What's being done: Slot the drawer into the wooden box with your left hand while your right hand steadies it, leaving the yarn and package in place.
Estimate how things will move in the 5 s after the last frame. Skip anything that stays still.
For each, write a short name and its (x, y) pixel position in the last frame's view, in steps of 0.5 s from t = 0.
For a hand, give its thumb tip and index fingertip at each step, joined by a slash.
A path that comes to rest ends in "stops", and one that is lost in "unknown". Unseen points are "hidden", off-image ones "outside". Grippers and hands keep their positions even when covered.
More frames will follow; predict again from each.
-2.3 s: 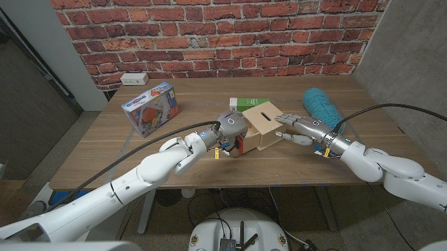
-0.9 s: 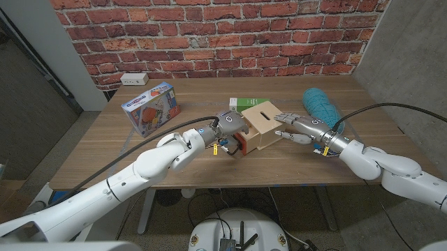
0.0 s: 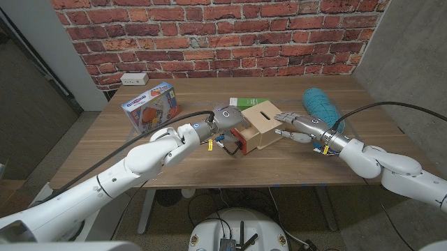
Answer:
left robot hand: (236, 140)/(248, 125) (235, 139)/(249, 121) (235, 139)/(249, 119) (235, 139)/(249, 119) (236, 139)/(250, 119) (238, 138)/(251, 119) (239, 137)/(253, 119) (240, 136)/(255, 118) (241, 134)/(257, 117) (243, 133)/(259, 116) (245, 132)/(261, 116)

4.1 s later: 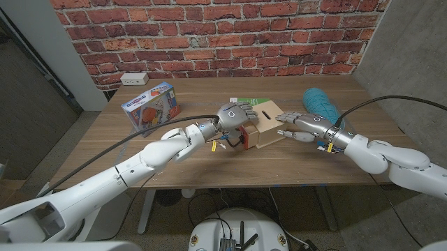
wooden drawer with red front and black handle: (255, 133) (257, 132) (258, 131) (260, 130) (261, 129) (263, 128) (265, 127) stops
left robot hand: (242, 134)/(257, 116) (244, 133)/(259, 116) (245, 132)/(262, 116) (247, 131)/(264, 115) (249, 131)/(266, 114) (251, 129)/(267, 114) (253, 128)/(270, 113) stops

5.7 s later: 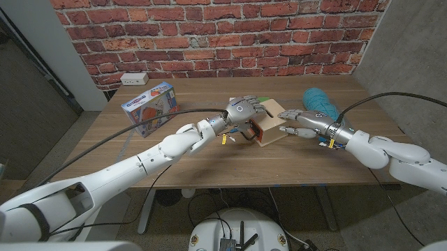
left robot hand: (251, 126)/(265, 111) (248, 127)/(262, 110) (247, 127)/(260, 110) (246, 127)/(258, 111) (244, 127)/(257, 111) (242, 123)/(252, 107) (240, 116)/(245, 98) (237, 109)/(237, 90) (231, 103)/(228, 86) (222, 98)/(218, 84) (213, 94)/(209, 83)
right robot hand: (279, 128)/(278, 115) (279, 128)/(278, 115) (279, 129)/(277, 116) (279, 127)/(278, 113) (279, 124)/(279, 111) (281, 118)/(279, 105) (283, 109)/(282, 98) (287, 101)/(287, 91) (290, 92)/(291, 85) (295, 89)/(294, 81) (299, 92)/(298, 81)

